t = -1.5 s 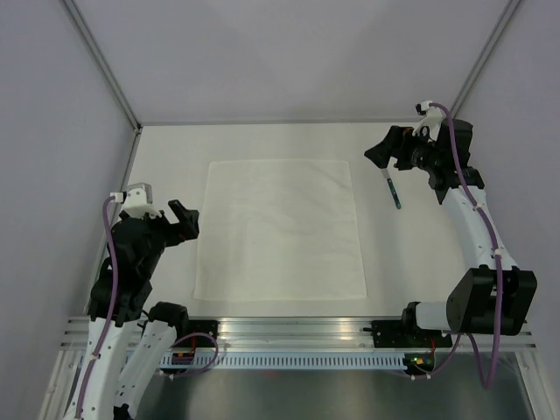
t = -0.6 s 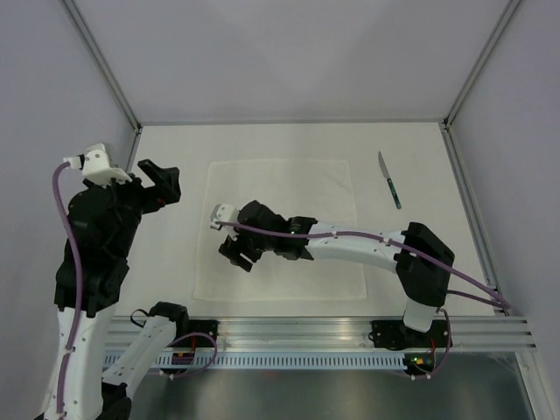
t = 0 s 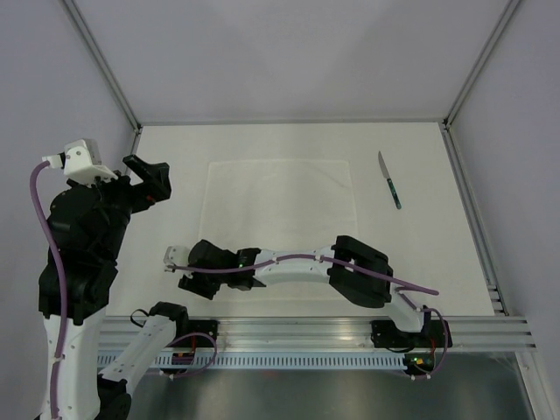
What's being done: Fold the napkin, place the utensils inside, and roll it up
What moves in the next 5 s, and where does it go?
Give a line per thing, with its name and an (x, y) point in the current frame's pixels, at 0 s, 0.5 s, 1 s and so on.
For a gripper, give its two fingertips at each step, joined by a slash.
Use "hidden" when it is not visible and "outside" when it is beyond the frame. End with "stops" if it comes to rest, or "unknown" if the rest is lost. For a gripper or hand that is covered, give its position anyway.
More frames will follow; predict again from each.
white cloth napkin: (280, 230) (280, 230) (280, 230) (280, 230) (280, 230) (282, 228) (289, 223) (298, 216) (305, 210) (309, 206) (311, 202)
robot's left gripper: (131, 174)/(165, 163) (132, 175)/(166, 163) (133, 177)/(166, 165) (135, 182)/(168, 170) (135, 183)/(168, 171) (138, 185)/(171, 174) (148, 187)/(180, 177) (161, 197)/(191, 189) (168, 202)/(197, 194) stops
robot's right gripper: (195, 290)/(199, 275) (193, 301)/(196, 288) (190, 301)/(194, 288) (193, 294)/(194, 290) (194, 289)/(194, 289) (199, 257)/(199, 257) (242, 215)/(242, 215) (280, 188)/(280, 188) (306, 169)/(306, 169) (324, 153)/(324, 153) (335, 147)/(335, 147)

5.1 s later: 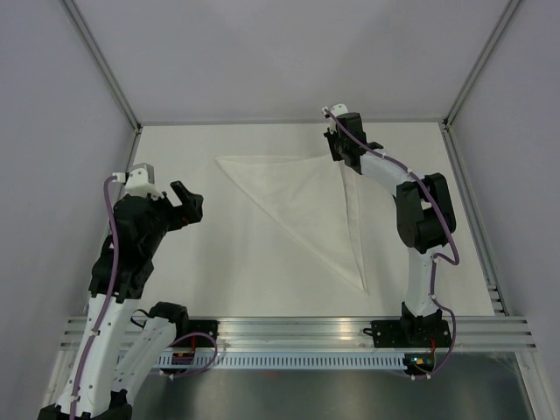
robot's left gripper: (171, 203)/(200, 196) (172, 204)/(201, 197) (171, 204)/(200, 197) (171, 204)/(200, 197) (171, 204)/(200, 197) (172, 205)/(201, 198) (172, 205)/(201, 198) (172, 205)/(201, 198) (190, 206)/(216, 199) (230, 206)/(253, 199) (295, 214)/(312, 216)
robot's right gripper: (338, 147)/(338, 147) (341, 148)/(341, 148) (330, 148)/(330, 148) (331, 140)/(331, 140) (336, 134)/(336, 134) (343, 137)/(343, 137) (350, 139)/(350, 139) (352, 151)/(352, 151) (354, 154)/(354, 154) (353, 157)/(353, 157) (355, 159)/(355, 159)

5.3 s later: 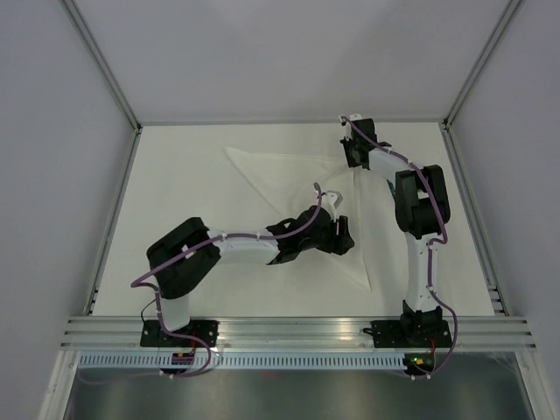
robot's left gripper: (338, 238)/(353, 243) (364, 259)/(382, 268) (358, 265)/(372, 275) (360, 270)/(371, 278) (364, 277)/(366, 279) (367, 287)/(367, 287) (366, 289)/(366, 289) (360, 273)/(375, 283) (364, 266)/(375, 272) (361, 269)/(369, 274) (361, 273)/(366, 276)

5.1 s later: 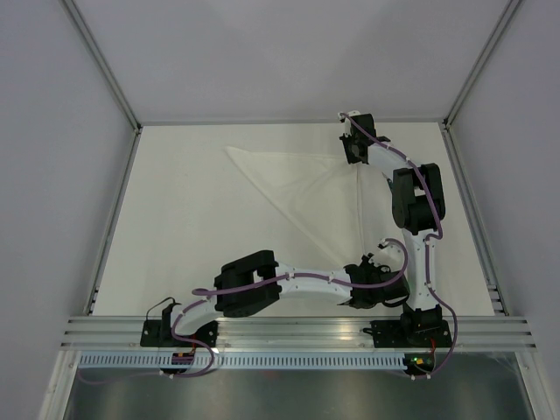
robot's left gripper: (362, 274)/(366, 276) (363, 277)/(363, 277) (359, 280)/(359, 280) (355, 283)/(355, 283) (355, 287)/(355, 287) (355, 277)/(365, 283) (309, 206)/(319, 206) (309, 208)/(317, 208) (302, 181)/(312, 178) (306, 175)/(315, 172) (299, 183)/(308, 180)
robot's right gripper: (354, 157)/(354, 157) (354, 156)/(354, 156) (354, 156)/(354, 156) (354, 156)/(354, 156) (354, 155)/(354, 155) (355, 154)/(355, 154) (354, 154)/(354, 154) (356, 155)/(356, 155) (357, 159)/(372, 155) (350, 143)/(358, 140) (337, 153)/(341, 150)

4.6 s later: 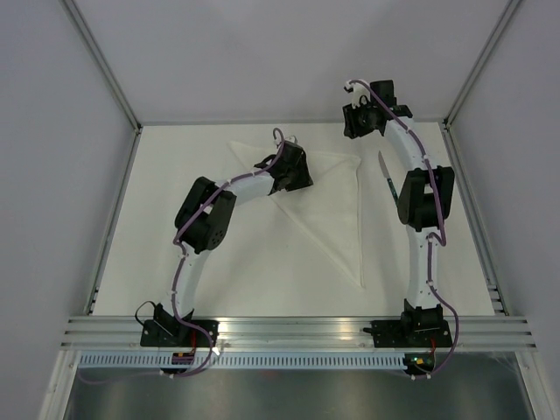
robot's left gripper: (303, 185)/(312, 182) (299, 177)/(309, 174) (300, 178)/(310, 175) (315, 198)/(324, 196) (330, 226)/(340, 225) (331, 236)/(340, 235) (331, 236)/(340, 235) (331, 236)/(342, 235) (339, 204)/(352, 203) (318, 187)/(333, 186) (311, 193)/(326, 192)
robot's right gripper: (345, 134)/(353, 130) (335, 157)/(339, 154) (333, 158)/(337, 154) (333, 160)/(337, 155) (334, 157)/(334, 157) (334, 155)/(334, 154) (335, 151)/(336, 150) (338, 147)/(342, 143) (382, 143)/(390, 140) (386, 190)/(397, 187) (389, 189)/(397, 188)

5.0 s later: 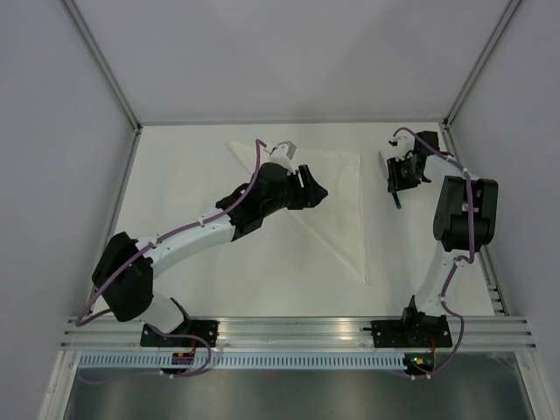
green-handled knife: (389, 180) (388, 181) (355, 173) (310, 170) (293, 192) (289, 201) stops
robot's left gripper: (311, 193)/(326, 192) (306, 196)/(321, 196) (284, 183)/(299, 181) (244, 176)/(261, 172) (234, 188)/(252, 184) (235, 191)/(252, 187) (236, 192)/(254, 188) (238, 194)/(256, 191) (245, 198)/(265, 196) (303, 223)/(321, 238) (350, 267)/(361, 293)
robot's right gripper: (389, 190)/(396, 188) (393, 189)/(393, 189) (383, 168)/(383, 168) (318, 179)/(318, 179) (299, 202)/(299, 202) (296, 207)/(296, 207) (298, 211)/(298, 211) (296, 211)/(299, 210) (293, 208)/(306, 200) (354, 155)/(372, 152) (376, 152)/(396, 152)

